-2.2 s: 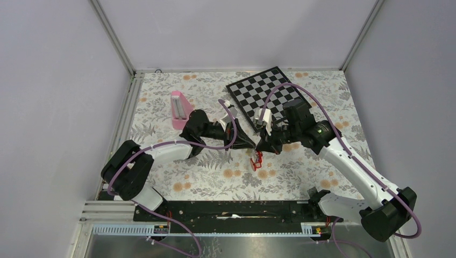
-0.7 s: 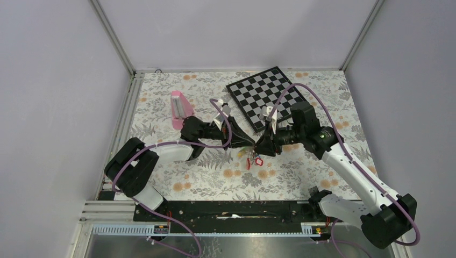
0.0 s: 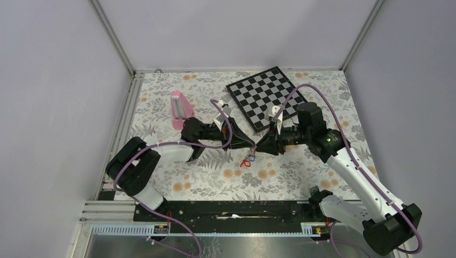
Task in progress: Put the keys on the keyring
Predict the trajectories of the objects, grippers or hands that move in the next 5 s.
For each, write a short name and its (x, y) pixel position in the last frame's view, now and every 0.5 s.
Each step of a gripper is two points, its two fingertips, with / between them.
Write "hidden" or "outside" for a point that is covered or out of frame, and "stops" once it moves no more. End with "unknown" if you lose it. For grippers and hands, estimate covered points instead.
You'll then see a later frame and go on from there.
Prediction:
keyring with colour-tagged keys: (249, 158) (254, 159) (254, 160) (256, 158) (255, 159) (258, 160) (259, 160) (255, 159) stops

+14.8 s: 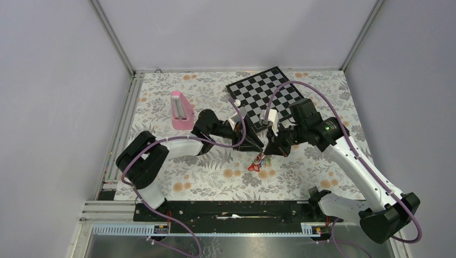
keyring with colour-tagged keys: (259, 162) (259, 162) (259, 162) (259, 164) (259, 164) (257, 164) (255, 162) (253, 161) (252, 159) (251, 158) (255, 159)

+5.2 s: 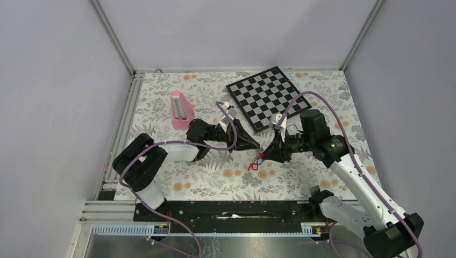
robot's left gripper: (260, 146)/(260, 146) (260, 146)/(260, 146) (259, 145)/(259, 145) (259, 145)/(259, 145) (259, 145)/(259, 145) (259, 145)/(259, 145) (259, 145)/(259, 145) (259, 145)/(259, 146) (264, 137)/(261, 145) (266, 143)/(264, 149) (267, 147)/(265, 151)

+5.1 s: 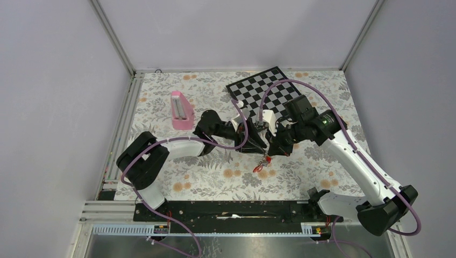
keyring with colour-tagged keys: (264, 162) (264, 163) (264, 164) (262, 163) (259, 160) (259, 159) (259, 159) (259, 160) (258, 159) (255, 158) (254, 158)

